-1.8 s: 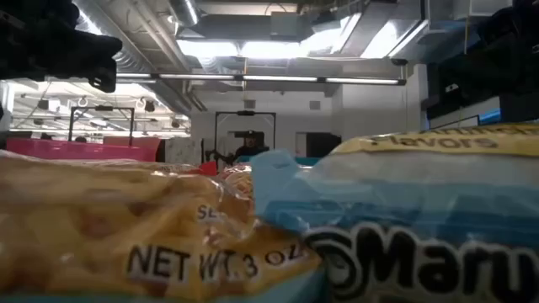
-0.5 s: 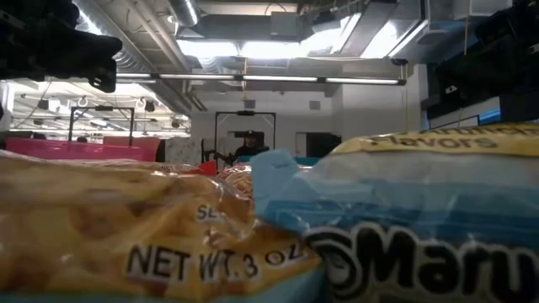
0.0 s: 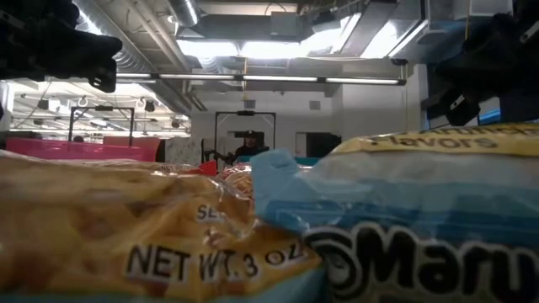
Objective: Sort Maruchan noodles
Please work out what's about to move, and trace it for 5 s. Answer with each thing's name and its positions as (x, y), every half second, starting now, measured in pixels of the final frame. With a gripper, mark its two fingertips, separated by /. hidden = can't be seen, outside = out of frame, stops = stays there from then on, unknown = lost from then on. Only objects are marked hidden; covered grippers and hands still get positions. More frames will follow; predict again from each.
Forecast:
robot's left gripper: (118, 44)/(118, 44) (124, 32)/(123, 32) (136, 19)/(136, 19) (141, 34)/(141, 34) (143, 41)/(143, 41) (145, 60)/(145, 60) stops
robot's right gripper: (438, 67)/(434, 72) (411, 86)/(411, 90) (411, 66)/(410, 70) outside (399, 3)/(407, 11) (382, 32)/(391, 37) (362, 91)/(371, 95) (369, 131)/(378, 136) (371, 160)/(380, 167) (375, 177)/(385, 186) (368, 178)/(378, 187)

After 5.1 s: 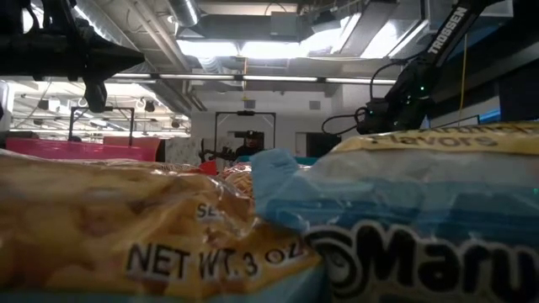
yellow Maruchan noodle packet: hidden hidden hidden hidden hidden (358, 93) (368, 64) (373, 38) (367, 21) (360, 11) (356, 5)
robot's left gripper: (144, 57)/(144, 57) (144, 57)/(144, 57) (144, 56)/(144, 56) (144, 63)/(144, 63) (144, 71)/(144, 71) (162, 51)/(162, 51) (237, 57)/(237, 47) (299, 39)/(297, 27) (326, 37)/(324, 25) (329, 44)/(329, 28) (331, 35)/(330, 17)
robot's right gripper: (367, 182)/(377, 191) (354, 192)/(362, 200) (355, 190)/(356, 190) (358, 153)/(358, 153) (356, 110)/(356, 110) (357, 65)/(357, 65) (365, 44)/(365, 44) outside outside outside outside

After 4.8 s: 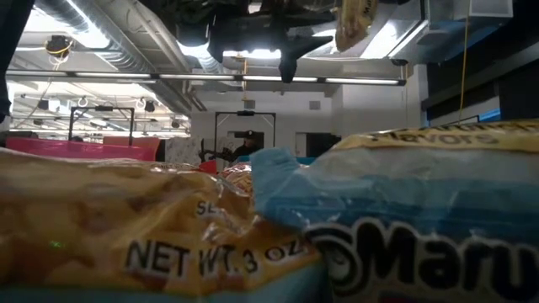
yellow Maruchan noodle packet: (357, 7) (353, 3) (349, 0) (354, 0) (359, 9) (370, 24) (390, 39) (403, 62) (410, 90) (415, 110) (418, 122)
robot's left gripper: (331, 35)/(330, 18) (336, 34)/(334, 16) (339, 14)/outside (338, 13)/(337, 7) (339, 23)/(338, 17) (339, 24)/(338, 18) (365, 36)/(364, 30) (369, 56)/(369, 50) (368, 83)/(369, 78) (370, 96)/(370, 91) (374, 108)/(375, 104)
robot's right gripper: outside outside outside outside outside (385, 33)/(385, 33) (388, 31)/(388, 31) (411, 55)/(411, 55) (423, 82)/(423, 82) (424, 103)/(424, 103) (434, 118)/(434, 118)

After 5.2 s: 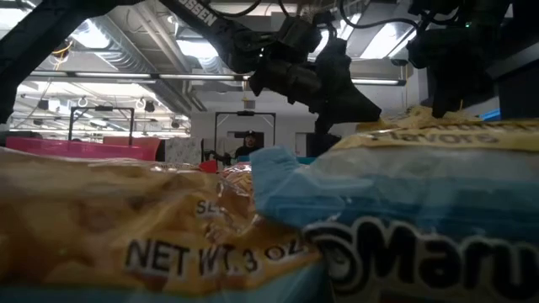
yellow Maruchan noodle packet: (419, 125) (419, 130) (419, 135) (421, 137) hidden hidden hidden hidden hidden hidden hidden
robot's left gripper: (376, 116)/(377, 112) (376, 119)/(377, 116) (375, 121)/(376, 118) (375, 122)/(377, 117) (369, 127)/(372, 121) (336, 143)/(338, 136) (247, 97)/(245, 91) (151, 108)/(148, 104) (183, 101)/(183, 96) (182, 111)/(182, 107) (182, 111)/(183, 108)
robot's right gripper: (434, 119)/(434, 119) (428, 124)/(428, 124) (432, 133)/(432, 133) (438, 136)/(438, 136) (439, 136)/(443, 137) (463, 134)/(469, 138) (422, 82)/(426, 89) (372, 73)/(376, 79) (390, 110)/(391, 116) (396, 122)/(396, 129) (402, 125)/(400, 132)

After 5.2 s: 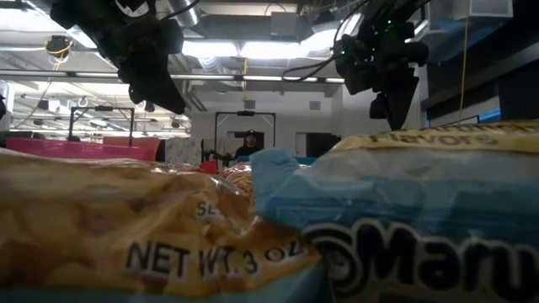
robot's right gripper: (398, 127)/(395, 134) (397, 142)/(395, 144) (399, 145)/(399, 145) (401, 141)/(401, 141) (392, 133)/(390, 135) (395, 133)/(390, 140) (404, 144)/(400, 150) (402, 146)/(401, 147) (412, 137)/(412, 137) (409, 121)/(409, 121) (395, 125)/(395, 125)

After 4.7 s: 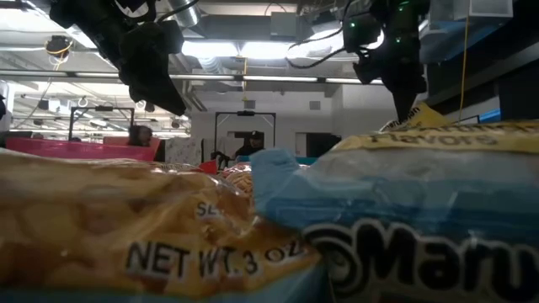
yellow Maruchan noodle packet: (417, 130) (419, 143) hidden hidden hidden hidden hidden hidden hidden hidden hidden
robot's left gripper: (183, 113)/(184, 110) (183, 113)/(183, 110) (183, 113)/(183, 110) (183, 113)/(183, 110) (182, 113)/(182, 110) (172, 152)/(173, 147) (162, 182)/(164, 177) (175, 174)/(176, 172) (168, 167)/(168, 167) (172, 168)/(172, 164) (165, 193)/(165, 188)
robot's right gripper: (400, 120)/(400, 120) (405, 136)/(405, 136) (396, 136)/(398, 136) (356, 79)/(359, 86) (423, 11)/(424, 29) outside outside stops

